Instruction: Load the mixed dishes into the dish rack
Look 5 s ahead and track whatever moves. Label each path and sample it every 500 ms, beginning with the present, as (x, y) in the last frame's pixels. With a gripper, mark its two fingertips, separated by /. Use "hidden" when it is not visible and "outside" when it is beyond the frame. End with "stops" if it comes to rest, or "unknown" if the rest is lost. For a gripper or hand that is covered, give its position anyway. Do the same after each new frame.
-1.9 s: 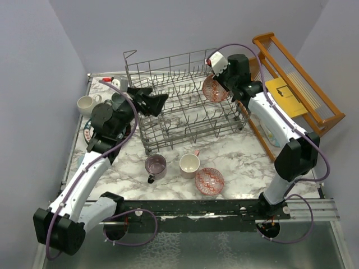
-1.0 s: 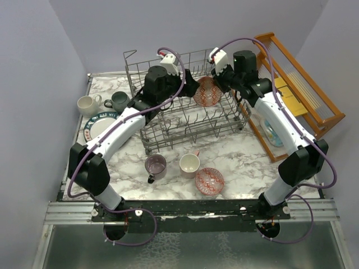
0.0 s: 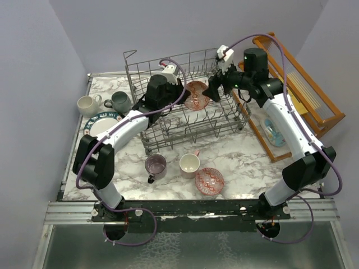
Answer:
red patterned bowl: (196, 95) (197, 91) (197, 89) (198, 88) (198, 88) (199, 89) (200, 91) (196, 90) (195, 91) (197, 92) (199, 93)
robot's left gripper: (190, 92)/(190, 92) (193, 86)/(193, 86) (191, 84)/(192, 85) (194, 83)/(195, 83) (195, 84)/(195, 84) (194, 83)/(197, 84) (196, 84)/(197, 84) (191, 84)/(192, 84) (197, 89)/(199, 88) (199, 87)/(200, 87) (194, 90)/(198, 90)
robot's right gripper: (203, 93)/(215, 77) (199, 97)/(208, 88) (198, 97)/(205, 93) (196, 97)/(202, 95) (196, 96)/(203, 93) (197, 95)/(203, 94) (198, 95)/(203, 94) (199, 93)/(205, 92) (194, 97)/(200, 97) stops

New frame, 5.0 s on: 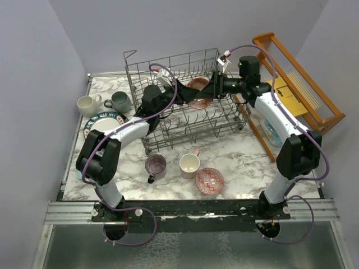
red patterned bowl: (199, 93) (202, 93) (204, 93) (208, 91) (214, 90) (219, 91) (223, 92) (217, 102) (214, 106) stops
robot's left gripper: (194, 90)/(198, 90) (188, 92)/(194, 91) (177, 95)/(183, 94) (162, 100)/(171, 101) (158, 105)/(167, 106) (158, 107)/(167, 108) (158, 107)/(167, 108) (158, 107)/(167, 108) (158, 107)/(167, 108) (160, 107)/(169, 108) (164, 108)/(173, 110)
robot's right gripper: (196, 96)/(201, 96) (200, 95)/(204, 95) (202, 96)/(207, 95) (206, 94)/(213, 93) (212, 94)/(221, 93) (216, 95)/(225, 93) (221, 95)/(230, 93) (228, 95)/(231, 94) (224, 98)/(229, 96) (216, 100)/(225, 94) (220, 102)/(221, 101)

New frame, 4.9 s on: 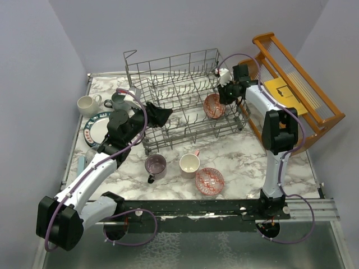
red patterned bowl: (214, 106) (213, 99) (211, 91) (215, 87) (218, 90) (220, 91) (220, 96) (219, 101) stops
robot's left gripper: (163, 108)/(172, 110) (165, 99)/(176, 104) (170, 99)/(181, 108) (173, 99)/(181, 108) (175, 112)/(181, 119) (179, 120)/(181, 122) (179, 119)/(179, 119) (178, 117)/(178, 117) (178, 115)/(178, 115) stops
robot's right gripper: (219, 103)/(221, 101) (220, 99)/(220, 98) (218, 86)/(218, 85) (226, 77)/(227, 76) (226, 86)/(227, 85) (227, 86)/(227, 85) (227, 92)/(227, 91) (226, 96)/(226, 95) stops

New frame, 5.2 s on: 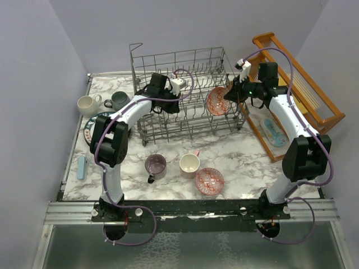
red patterned bowl: (219, 101) (219, 100) (219, 100) (220, 96) (221, 94) (222, 93) (223, 81) (209, 81) (208, 78) (206, 78) (203, 81)
robot's left gripper: (178, 112)/(178, 112) (178, 111)/(178, 112) (177, 116)/(181, 119) (169, 99)/(178, 105) (169, 91)/(178, 96) (173, 92)/(181, 96) (172, 90)/(180, 93) (167, 97)/(176, 99) (172, 89)/(180, 90) (189, 78)/(199, 78) (194, 80)/(195, 79)
robot's right gripper: (225, 97)/(226, 96) (225, 96)/(226, 95) (225, 95)/(226, 95) (227, 90)/(227, 90) (228, 89)/(229, 88) (230, 88)/(231, 88) (233, 76)/(234, 76) (222, 75)/(223, 75) (222, 73)/(223, 73) (218, 74)/(219, 74) (214, 77)/(215, 76)

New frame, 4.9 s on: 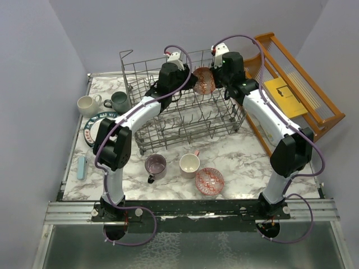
red patterned bowl: (204, 81) (197, 86) (190, 84) (194, 84) (199, 85) stops
robot's left gripper: (193, 78)/(196, 78) (190, 87)/(190, 87) (186, 84)/(186, 84) (191, 84)/(191, 84) (197, 86)/(197, 86) (198, 85)/(198, 85) (197, 86)/(197, 86) stops
robot's right gripper: (214, 77)/(216, 77) (202, 83)/(218, 73) (207, 93)/(215, 81) (201, 95)/(207, 88) (198, 91)/(205, 85) (197, 89)/(205, 84) (197, 88)/(205, 85) (193, 89)/(203, 85) stops

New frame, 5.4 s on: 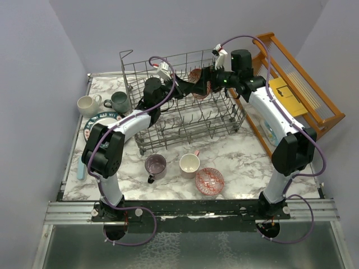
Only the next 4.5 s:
red patterned bowl: (200, 83) (200, 84) (201, 84) (202, 85) (205, 83) (207, 80) (212, 77) (215, 76) hidden hidden
robot's left gripper: (197, 85)/(197, 85) (197, 86)/(197, 86) (196, 86)/(197, 86) (193, 91)/(196, 90) (184, 94)/(187, 93) (161, 91)/(168, 92) (150, 108)/(158, 110) stops
robot's right gripper: (191, 91)/(203, 85) (191, 88)/(202, 84) (195, 88)/(202, 85) (197, 88)/(204, 86) (200, 86)/(207, 84) (203, 83)/(211, 80) (209, 78)/(218, 74) (215, 80)/(223, 76) (213, 84)/(221, 79) (211, 87)/(219, 81)

